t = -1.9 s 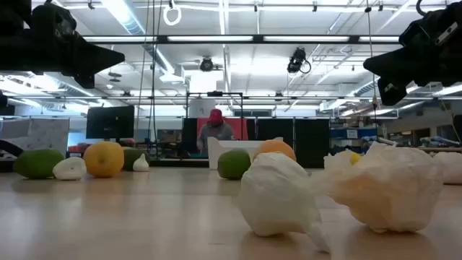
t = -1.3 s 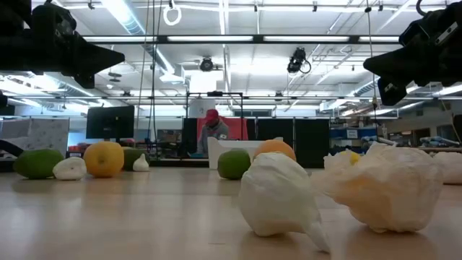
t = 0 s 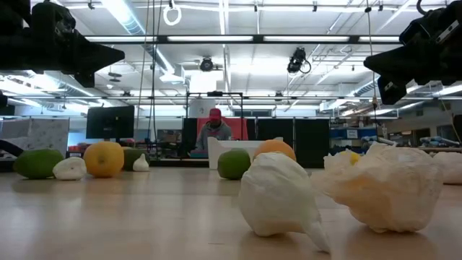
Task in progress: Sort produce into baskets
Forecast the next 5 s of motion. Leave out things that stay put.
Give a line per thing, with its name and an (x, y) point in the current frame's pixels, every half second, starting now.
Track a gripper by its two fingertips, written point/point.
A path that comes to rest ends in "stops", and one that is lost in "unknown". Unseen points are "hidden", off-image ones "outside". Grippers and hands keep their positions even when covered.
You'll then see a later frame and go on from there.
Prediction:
robot's left gripper: (124, 55)/(124, 55) (125, 69)/(125, 69) (128, 78)/(132, 75) (153, 78)/(156, 76) (169, 93)/(173, 93) (174, 102)/(178, 103) (174, 103)/(178, 104) (175, 102)/(178, 103) (176, 98)/(179, 99) (176, 98)/(179, 99) (177, 107)/(182, 108)
robot's right gripper: (364, 62)/(363, 65) (360, 41)/(359, 44) (350, 74)/(351, 76) (347, 109)/(357, 109) (383, 143)/(390, 142) (377, 152)/(385, 150) (381, 156)/(383, 155) (322, 114)/(326, 115) (266, 105)/(270, 107) (259, 128)/(265, 130) (245, 110)/(252, 116)

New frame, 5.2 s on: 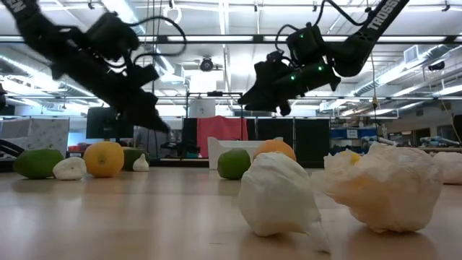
small pointed garlic bulb: (141, 164) (141, 164) (136, 164) (129, 164) (129, 164) (129, 164) (131, 164) (141, 162) (151, 160) (171, 152) (224, 122)
small white garlic bulb: (70, 169) (70, 169) (64, 169) (55, 170) stops
yellow-orange citrus fruit: (104, 159) (104, 159) (99, 158) (92, 158) stops
robot's left gripper: (164, 131)/(168, 133) (154, 134)/(152, 138) (145, 161)/(139, 167) (154, 156)/(147, 161) (144, 145)/(138, 149) (140, 161)/(125, 165) (146, 158)/(120, 164) (143, 161)/(119, 165) (137, 171)/(118, 174) (173, 156)/(168, 160) (227, 125)/(228, 129)
robot's right gripper: (238, 103)/(245, 109) (237, 106)/(244, 111) (235, 107)/(242, 111) (235, 107)/(242, 111) (240, 116)/(247, 120) (239, 117)/(246, 120) (239, 117)/(246, 120) (239, 117)/(246, 120) (240, 118)/(247, 121) (243, 124)/(250, 127) (239, 114)/(246, 123)

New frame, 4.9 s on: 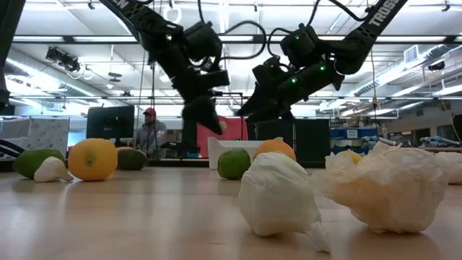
small pointed garlic bulb: (220, 126) (238, 110) (242, 110) (254, 122) (255, 138) hidden hidden hidden hidden hidden hidden
robot's left gripper: (221, 130)/(221, 134) (239, 113)/(241, 115) (242, 109)/(244, 112) (230, 131)/(232, 133) (230, 113)/(232, 113) (223, 100)/(225, 100) (225, 101)/(227, 100) (226, 95)/(226, 92) (232, 76)/(234, 72) (234, 72)/(236, 69) (234, 72)/(236, 69)
robot's right gripper: (238, 114)/(246, 122) (235, 103)/(241, 113) (237, 108)/(239, 110) (256, 126)/(258, 127) (254, 134)/(256, 134) (255, 156)/(257, 155) (249, 129)/(257, 129) (269, 102)/(275, 104) (275, 116)/(265, 118) (278, 161)/(264, 150) (280, 164)/(270, 157)

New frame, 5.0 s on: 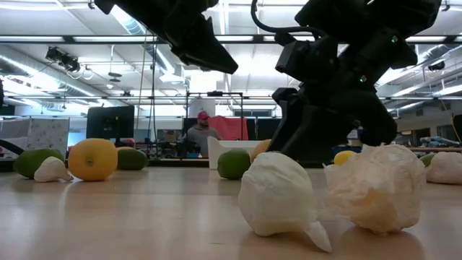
large pinkish garlic bulb: hidden hidden (167, 166) (147, 167) (113, 167) (102, 169) (107, 170) (107, 170) (115, 170) (158, 170) (200, 169)
robot's left gripper: (234, 72)/(236, 69) (219, 91)/(224, 90) (184, 122)/(187, 119) (172, 166)/(174, 167) (180, 159)/(184, 158) (106, 136)/(96, 128) (122, 129)/(95, 109) (130, 148)/(90, 135) (110, 187)/(76, 194) (152, 171)/(146, 173) (182, 161)/(180, 162)
robot's right gripper: (280, 164)/(270, 157) (265, 145)/(264, 145) (251, 118)/(249, 116) (244, 110)/(244, 109) (246, 113)/(246, 112) (246, 113)/(246, 113) (245, 112)/(245, 112) (247, 115)/(247, 114) (249, 117)/(249, 116) (255, 112)/(249, 114) (246, 81)/(237, 85)

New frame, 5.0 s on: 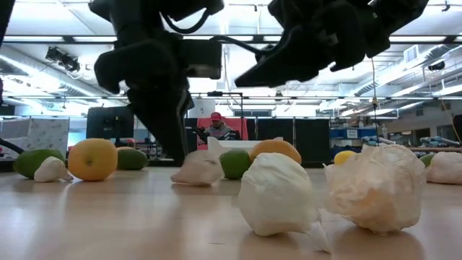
large pinkish garlic bulb: (200, 169) (206, 169) (204, 169) (204, 169) (207, 157) (224, 111) (249, 132) hidden hidden hidden hidden
robot's left gripper: (182, 161)/(180, 162) (199, 156)/(198, 155) (204, 114)/(204, 113) (204, 84)/(204, 83) (172, 69)/(173, 68) (153, 112)/(154, 112) (163, 107)/(165, 107) (170, 101)/(172, 101) (160, 92)/(161, 92) (91, 97)/(89, 90) (59, 138)/(52, 132)
robot's right gripper: (246, 81)/(237, 85) (232, 125)/(219, 128) (214, 151)/(203, 150) (214, 169)/(206, 167) (210, 148)/(208, 148) (230, 111)/(232, 110) (254, 130)/(257, 129) (253, 140)/(259, 137) (237, 125)/(248, 127) (221, 121)/(231, 119) (225, 119)/(237, 118)

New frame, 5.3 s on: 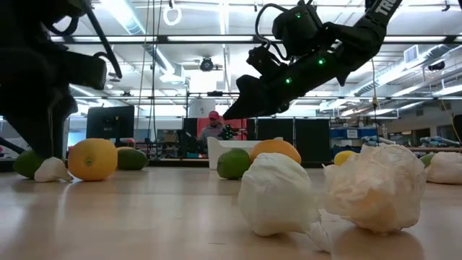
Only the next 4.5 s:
small white garlic bulb: (52, 170) (59, 159) (65, 147) (120, 110) (195, 67) (203, 70) (208, 82) (240, 120) hidden hidden
yellow-orange citrus fruit: (92, 160) (98, 160) (104, 160) stops
robot's left gripper: (56, 159)/(46, 158) (61, 168)/(48, 169) (61, 164)/(59, 164) (115, 96)/(114, 96) (196, 65)/(196, 65) (203, 69)/(202, 69) (187, 84)/(188, 89) (181, 106)/(188, 112) (185, 106)/(193, 111) (188, 102)/(198, 105)
robot's right gripper: (224, 118)/(237, 118) (222, 118)/(234, 118) (222, 117)/(233, 118) (206, 75)/(208, 89) (201, 56)/(205, 74) (203, 65)/(205, 75) (207, 83)/(208, 84) (240, 118)/(241, 118) (263, 131)/(264, 132) (259, 128)/(265, 127)

